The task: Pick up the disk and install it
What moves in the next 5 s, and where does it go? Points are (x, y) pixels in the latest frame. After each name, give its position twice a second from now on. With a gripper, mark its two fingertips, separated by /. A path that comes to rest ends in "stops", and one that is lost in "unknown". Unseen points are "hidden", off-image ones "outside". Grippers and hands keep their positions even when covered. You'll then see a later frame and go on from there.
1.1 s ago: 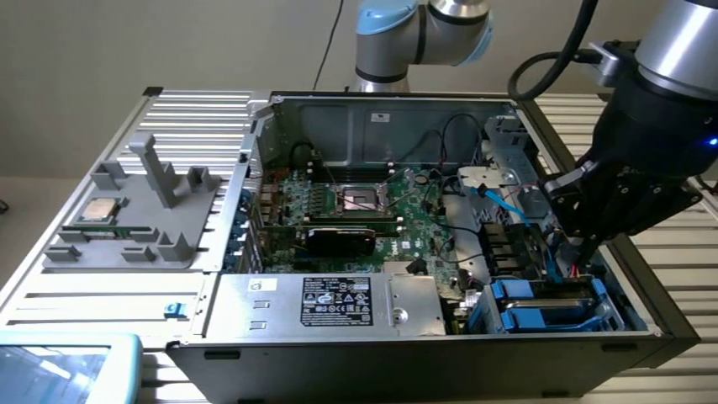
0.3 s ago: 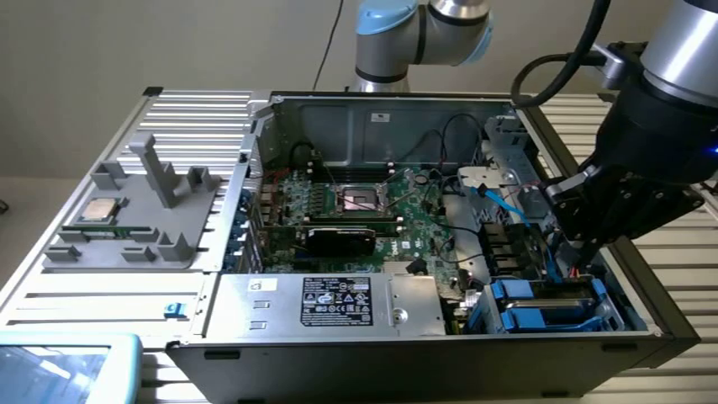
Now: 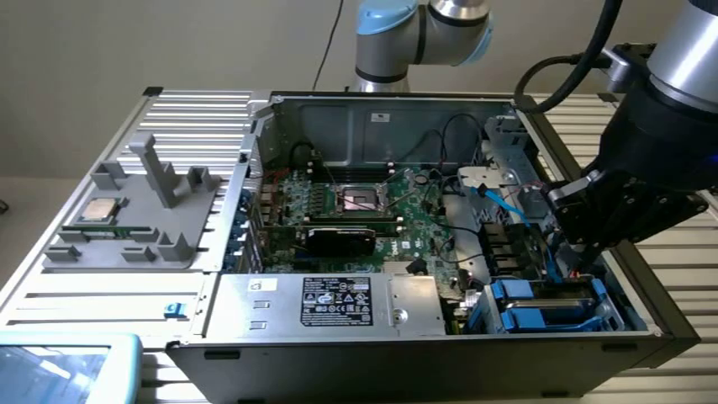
gripper: (575, 262)/(574, 262) (572, 263)/(571, 263) (568, 268)/(568, 268) (564, 274)/(563, 274) (560, 279)/(560, 279) (557, 282)/(557, 282) (555, 281)/(555, 281) (557, 276)/(556, 277) (566, 268)/(565, 268) (578, 269)/(578, 269) (580, 271)/(579, 271)

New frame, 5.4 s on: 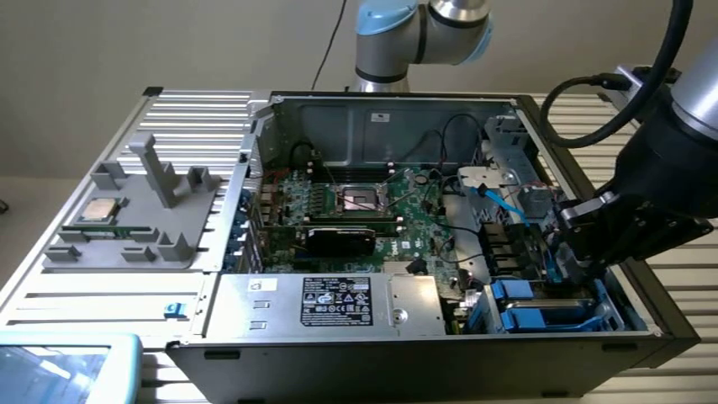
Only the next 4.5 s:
gripper: (578, 276)/(577, 276) (576, 280)/(575, 280) (575, 281)/(575, 281) (583, 272)/(582, 272) (594, 258)/(594, 258) (605, 247)/(605, 247) (606, 245)/(605, 245) stops

